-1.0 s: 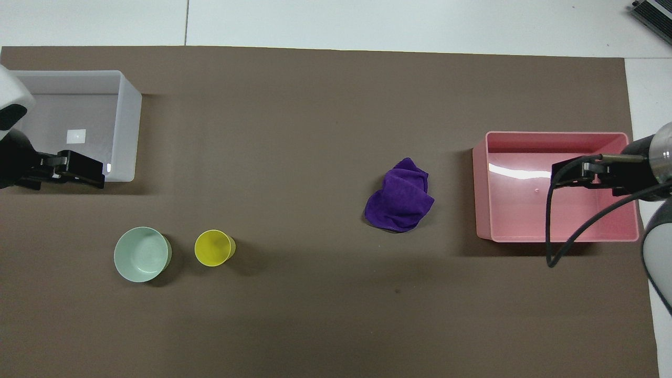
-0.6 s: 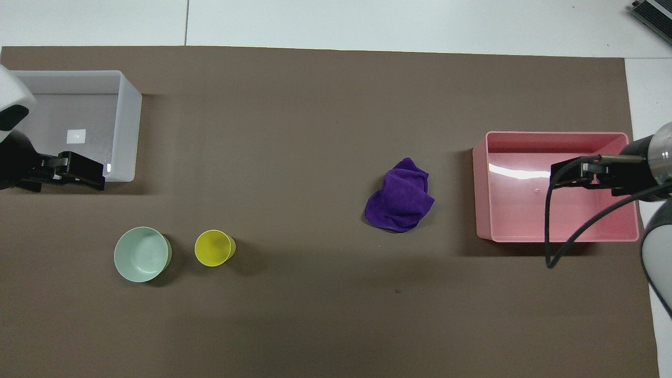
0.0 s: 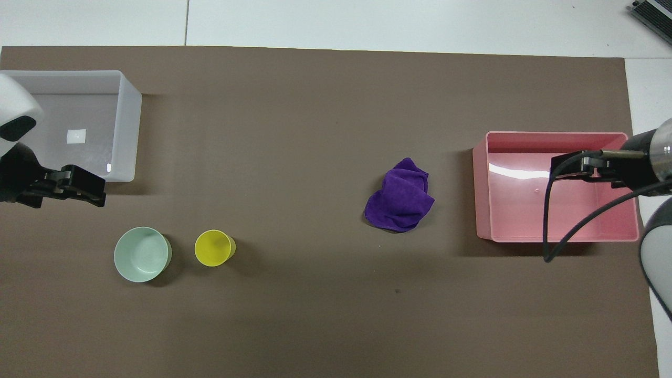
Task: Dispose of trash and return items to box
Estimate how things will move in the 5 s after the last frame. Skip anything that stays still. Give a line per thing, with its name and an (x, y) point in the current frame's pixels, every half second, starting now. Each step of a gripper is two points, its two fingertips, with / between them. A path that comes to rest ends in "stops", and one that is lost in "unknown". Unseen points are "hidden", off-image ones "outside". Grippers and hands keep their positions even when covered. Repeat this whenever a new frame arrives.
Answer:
pale green bowl: (142, 254) (142, 254) (142, 254) (142, 254) (136, 255) (115, 252) (65, 197) (61, 133) (84, 137) stops
purple cloth: (400, 197) (400, 197) (400, 197) (400, 197) (400, 197) (402, 196) (406, 195) (433, 191) (495, 200) (520, 204) (522, 206)
robot's left gripper: (98, 198)/(38, 200) (75, 205)/(17, 211) (99, 214)/(53, 222) (106, 255)/(67, 261) (121, 266)/(104, 268) (99, 260)/(98, 260) (24, 198)/(23, 199) (35, 139)/(34, 139) (62, 144)/(55, 145) (72, 108)/(34, 114) (80, 117)/(36, 121)
robot's right gripper: (613, 181)/(555, 174) (569, 170)/(516, 165) (487, 168)/(443, 165) (427, 176)/(389, 179) (421, 198)/(386, 204) (412, 199)/(393, 204) (406, 198)/(400, 199) (439, 191)/(432, 192) (506, 200)/(499, 200) (542, 204)/(535, 205) (528, 202)/(522, 203)

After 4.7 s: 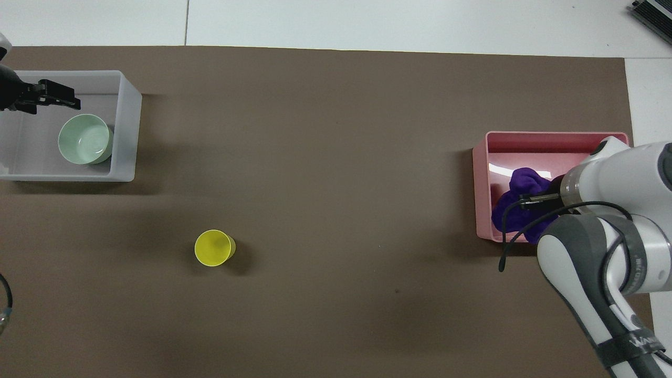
yellow cup: (214, 248) (214, 248) (214, 248) (214, 248) (214, 248) (204, 239) (145, 195) (75, 148) (64, 137) (76, 141) (79, 143)
purple cloth: (527, 205) (516, 206) stops
robot's left gripper: (74, 102)/(33, 107) (109, 133)/(62, 137) (185, 213)/(141, 213) (223, 245)/(183, 245) (216, 246)/(181, 247) (200, 246)/(198, 246) (130, 203)/(128, 203) (45, 145)/(44, 145) (49, 143)/(47, 143) (64, 144)/(60, 145) (65, 119)/(27, 128)
robot's right gripper: (535, 203)/(528, 204) (534, 200)/(516, 202) (561, 185)/(520, 188) (605, 176)/(556, 172) (627, 177)/(573, 173) (638, 173)/(580, 169) stops

